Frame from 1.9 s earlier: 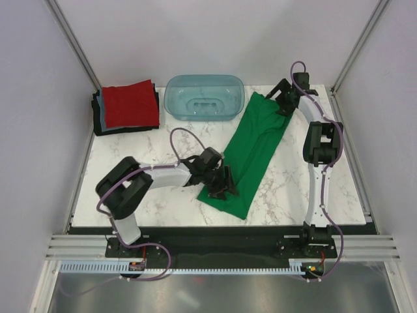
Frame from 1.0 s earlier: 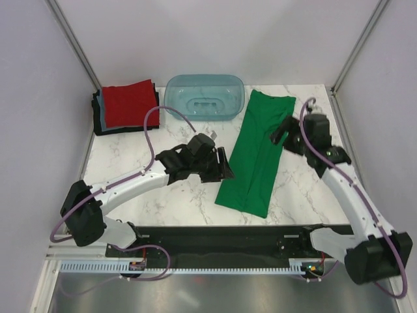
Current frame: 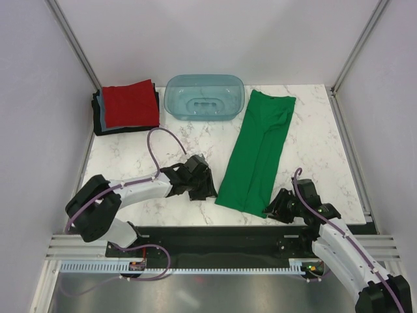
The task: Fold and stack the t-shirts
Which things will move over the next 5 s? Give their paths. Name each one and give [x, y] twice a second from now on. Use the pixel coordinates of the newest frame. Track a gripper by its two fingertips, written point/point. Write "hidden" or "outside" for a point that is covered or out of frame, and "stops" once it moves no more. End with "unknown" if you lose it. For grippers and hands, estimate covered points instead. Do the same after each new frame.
green t-shirt: [257, 154] [257, 154] [257, 156] [258, 149] [258, 143] stops
robot's left gripper: [206, 198]/[217, 195] [219, 201]/[221, 200] [225, 207]/[225, 207] [230, 177]/[230, 177] [235, 145]/[235, 145] [236, 142]/[236, 142] [228, 132]/[234, 129] [215, 148]/[223, 146] [214, 173]/[221, 171] [221, 171]/[228, 169] [226, 174]/[232, 173]
robot's right gripper: [263, 212]/[268, 216] [265, 215]/[265, 215] [271, 208]/[271, 208] [279, 190]/[279, 190] [281, 166]/[281, 166] [281, 158]/[281, 158] [272, 137]/[288, 146] [269, 154]/[286, 162] [265, 179]/[278, 186] [272, 181]/[272, 181] [271, 180]/[271, 180]

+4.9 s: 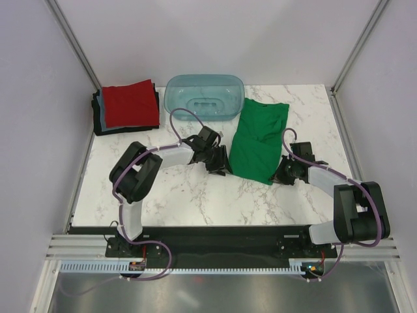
green t-shirt: [258, 142] [258, 142] [253, 156] [245, 178] [239, 186] [239, 178] [238, 175] [235, 165] stops
robot's left gripper: [225, 174]/[232, 173] [228, 173]/[229, 173] [224, 182]/[224, 182] [225, 227]/[225, 227] [227, 222]/[227, 222] [217, 191]/[217, 191] [211, 169]/[211, 169] [204, 153]/[208, 151] [191, 146]/[202, 142] [198, 155]/[209, 152] [210, 153]/[211, 152]
robot's right gripper: [271, 180]/[271, 180] [271, 180]/[271, 180] [271, 185]/[271, 185] [271, 205]/[271, 205] [276, 203]/[276, 203] [271, 179]/[271, 179] [263, 160]/[263, 160] [249, 141]/[257, 145] [253, 134]/[271, 141] [258, 177]/[277, 182] [258, 179]/[277, 184]

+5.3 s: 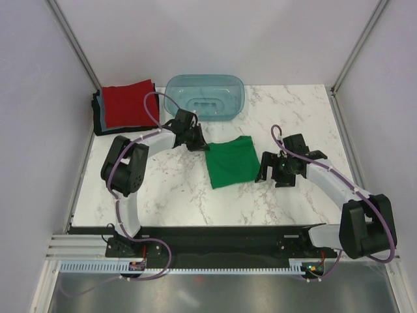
green t-shirt: [232, 162] [186, 136] [162, 115] [150, 102] [135, 96] [127, 99] [124, 103] stops
robot's left gripper: [208, 148]/[208, 148] [179, 116]/[179, 116] [159, 95]/[159, 95] [137, 74]/[137, 74] [126, 74]/[126, 74] [108, 76]/[108, 76] [94, 100]/[106, 90] [84, 98]/[100, 83] [130, 135]/[149, 127] [127, 164]/[148, 161] [131, 162]/[151, 159]
robot's right gripper: [256, 181]/[275, 185] [256, 178]/[274, 182] [254, 179]/[272, 182] [254, 181]/[272, 185] [253, 181]/[270, 185] [251, 184]/[269, 188] [245, 190]/[264, 194] [243, 188]/[261, 191] [244, 190]/[262, 193] [247, 198]/[264, 201] [248, 200]/[265, 203]

